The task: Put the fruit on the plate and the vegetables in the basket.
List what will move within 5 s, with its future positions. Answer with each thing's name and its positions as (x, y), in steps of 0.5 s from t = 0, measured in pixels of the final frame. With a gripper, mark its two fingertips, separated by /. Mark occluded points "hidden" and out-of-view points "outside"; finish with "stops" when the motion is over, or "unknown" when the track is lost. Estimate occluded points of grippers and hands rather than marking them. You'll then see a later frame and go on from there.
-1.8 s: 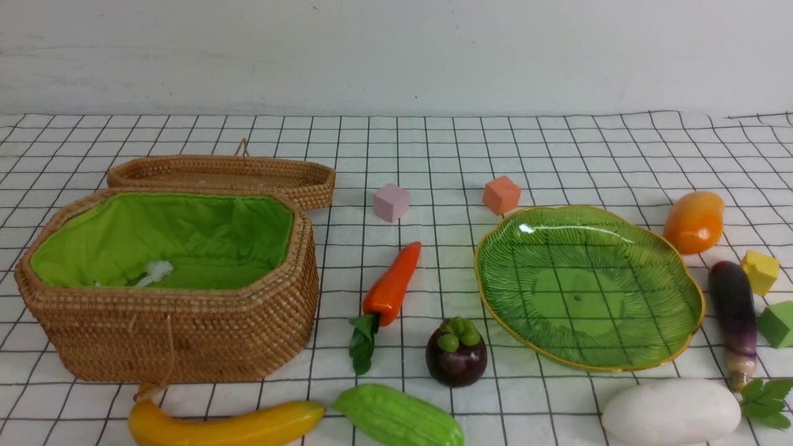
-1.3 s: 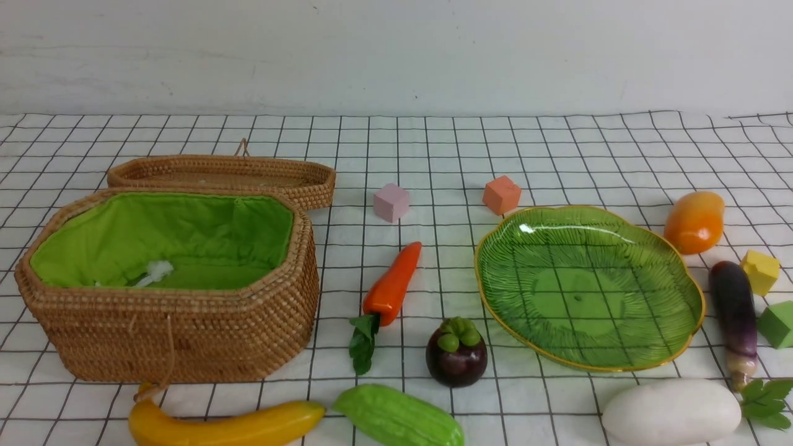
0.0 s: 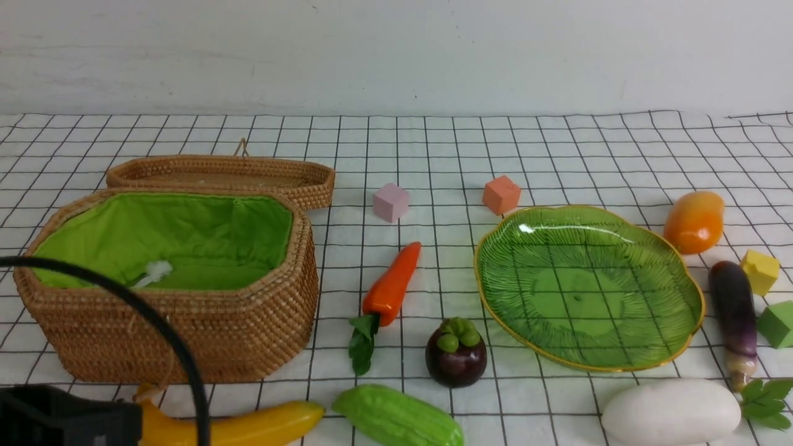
yellow banana: (224, 426) (224, 426) (224, 426) (221, 428) (213, 434) (304, 387) (513, 288) (592, 289) (589, 302) stops
robot's left gripper: (129, 427)/(129, 427) outside outside (238, 407)/outside outside outside (535, 261)/(546, 298) (607, 277)/(623, 319) (556, 251)/(577, 277) (380, 393)/(381, 406) (418, 387)/outside

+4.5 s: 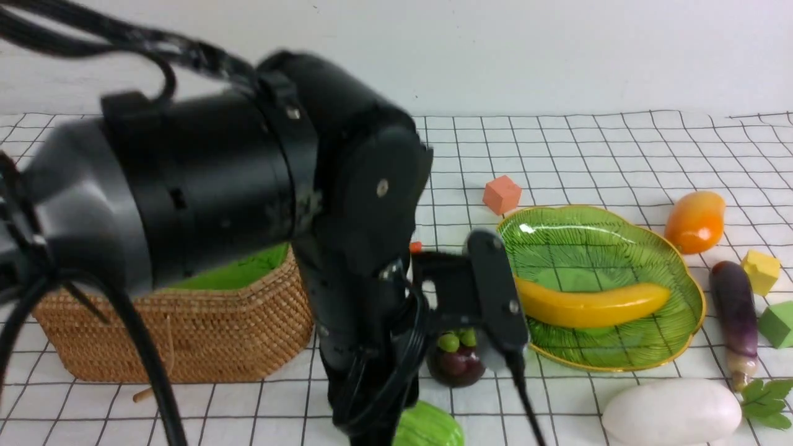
green bitter gourd: (399, 418) (399, 418) (380, 411) (323, 373) (257, 328) (190, 282) (177, 273) hidden hidden hidden hidden
orange carrot with green leaves: (385, 299) (385, 299) hidden hidden hidden (385, 299) (385, 299) (388, 300) (387, 286) (356, 265) (217, 235)
robot's left gripper: (380, 393)/(381, 406) (418, 387)/outside (395, 404)/outside (283, 251)/(298, 307) (146, 186)/(167, 231) (205, 205)/(235, 236) (409, 249)/(431, 262) (392, 271)/(425, 299) (385, 285)/(414, 304) (395, 205)/(422, 224) (194, 165)/(199, 205)

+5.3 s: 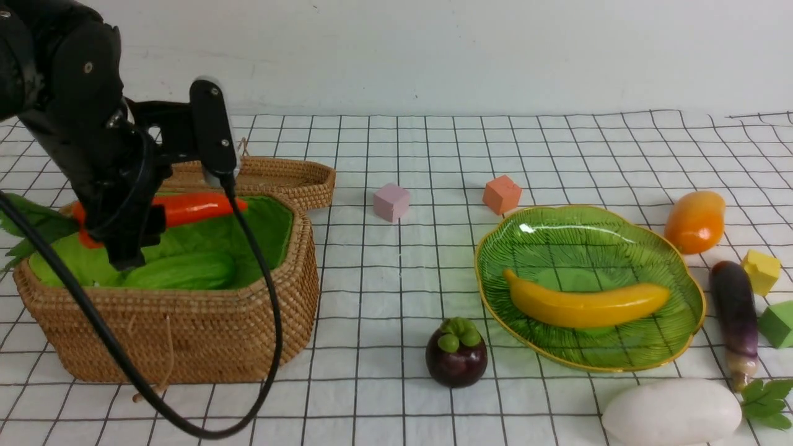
yellow banana: (586, 304) (586, 304) (586, 304) (586, 304) (586, 304) (586, 310) (587, 320) stops
orange carrot with green leaves: (134, 217) (151, 287) hidden hidden hidden hidden hidden hidden hidden hidden hidden
purple mangosteen: (456, 353) (456, 353) (456, 353) (462, 341) (519, 295) (588, 244) (581, 242) (577, 276) stops
robot's left gripper: (143, 198)/(147, 239) (231, 205)/(252, 235) (442, 325)/(471, 364) (445, 337)/(474, 383) (529, 218)/(573, 257) (568, 236)/(617, 277) (496, 119)/(509, 125) (198, 328)/(198, 328) outside outside outside
robot's right gripper: outside outside outside outside outside outside outside (679, 386)/(697, 367) (712, 433)/(722, 375) (704, 420)/(712, 361) outside/(692, 423)

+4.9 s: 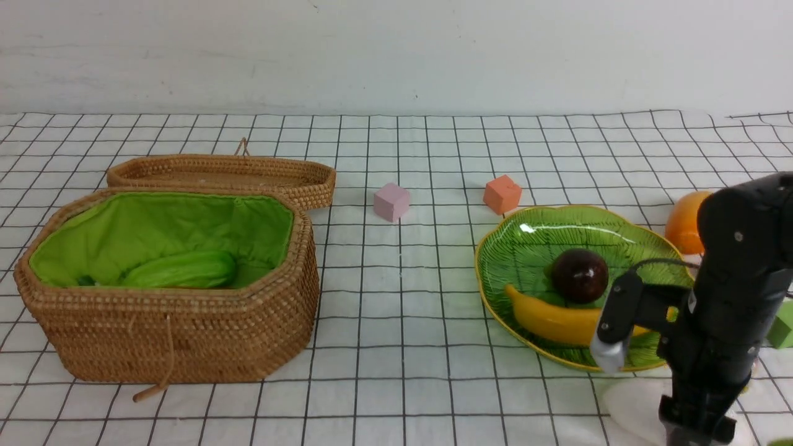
white radish with green leaves: (684, 418) (679, 421) (533, 356) (164, 164) (179, 250) (182, 268) stops
purple eggplant: (735, 320) (735, 320) (735, 320) (735, 320) (735, 320) (735, 320) (735, 320) (735, 320) (747, 315) (572, 124) (134, 79)
robot's right gripper: outside/(685, 395) outside (533, 434)/(557, 387) (153, 211)/(189, 163) (191, 206)/(230, 153) (633, 106)/(633, 106) (745, 331)/outside (708, 357)/(751, 370) (726, 353)/(760, 364) (573, 201)/(601, 199) (164, 185)/(189, 161)

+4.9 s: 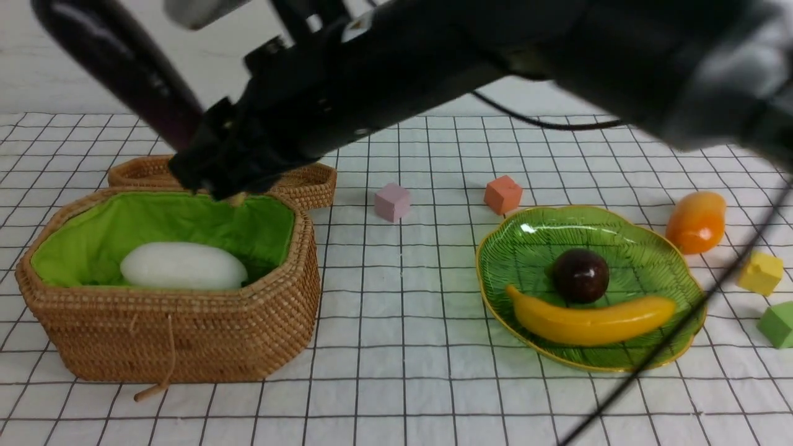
purple mangosteen: (577, 276) (577, 276) (577, 276) (577, 276) (577, 276) (577, 276) (577, 276) (577, 276) (535, 268) (526, 269) (527, 270)
orange mango: (695, 222) hidden (695, 222) (695, 222) (695, 222) (724, 181) (690, 228) (636, 244) (599, 254) (587, 252) (587, 248)
robot's left gripper: outside outside (26, 421)/(28, 430) (32, 441)/outside outside outside outside outside outside outside outside
robot's right gripper: (187, 170)/(214, 145) (199, 254)/(240, 201) (588, 38)/(610, 30) (714, 189)/(776, 209) (659, 222)/(706, 247) (674, 210)/(722, 228) (639, 215)/(698, 218) (638, 240)/(705, 238) outside outside outside

